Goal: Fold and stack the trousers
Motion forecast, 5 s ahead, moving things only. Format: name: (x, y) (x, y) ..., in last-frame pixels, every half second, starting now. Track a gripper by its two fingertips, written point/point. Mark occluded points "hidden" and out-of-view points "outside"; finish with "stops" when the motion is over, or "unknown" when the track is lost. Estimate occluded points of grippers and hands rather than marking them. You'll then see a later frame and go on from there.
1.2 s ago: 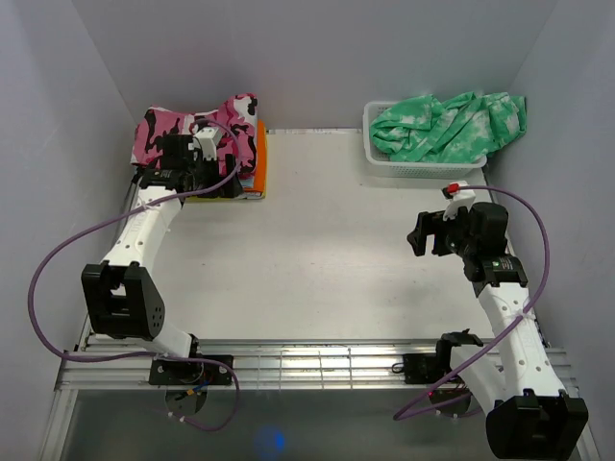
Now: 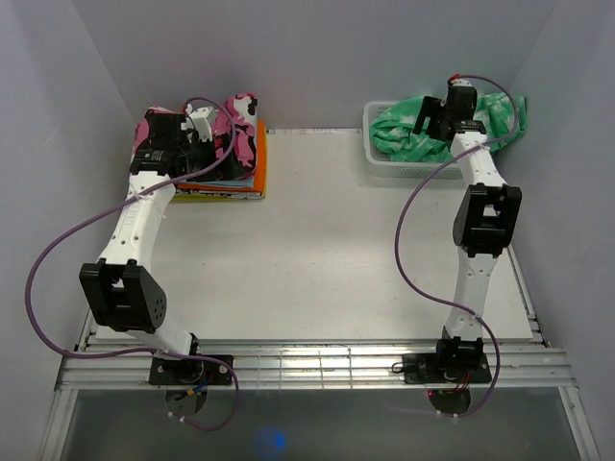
green tie-dye trousers: (448, 128) (448, 127) (448, 126) (443, 112) (442, 76) (450, 59) (445, 84) (440, 108) (424, 119) (393, 150) (355, 215)
white plastic basket: (425, 139) (425, 139) (426, 138) (414, 140) (395, 142) (395, 143) (404, 142) (413, 142) (419, 141) stops
robot's left gripper: (217, 175)/(244, 173) (214, 184)/(241, 183) (208, 189)/(237, 188) (207, 188)/(236, 187) (207, 182)/(236, 180) (215, 174)/(242, 172) (266, 147)/(285, 148) (308, 165)/(321, 168) (344, 146)/(365, 155) (322, 131)/(344, 137) (193, 110)/(224, 121)
robot's right gripper: (418, 128)/(444, 134) (427, 145)/(452, 149) (434, 141)/(435, 141) (445, 104)/(446, 104) (478, 5)/(479, 5) outside outside outside outside (430, 17)/(432, 15) (373, 103)/(374, 103)

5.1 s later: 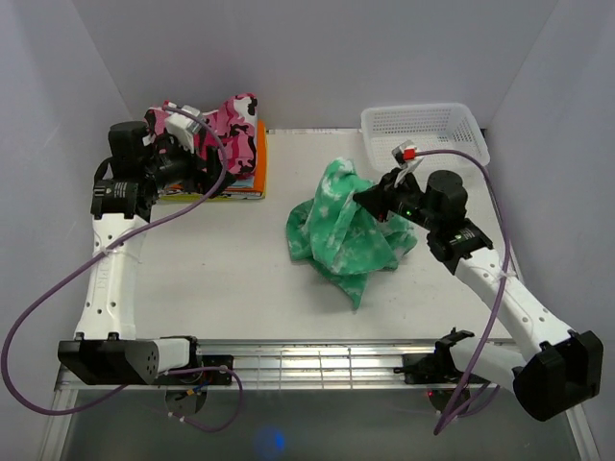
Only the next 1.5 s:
robot's left gripper: (210, 163)/(236, 177) (250, 215)/(267, 229) (265, 241)/(285, 245) (277, 221)/(294, 222)
robot's right gripper: (354, 194)/(355, 193) (371, 201)/(391, 184) (380, 258)/(398, 236) (362, 256)/(382, 235)

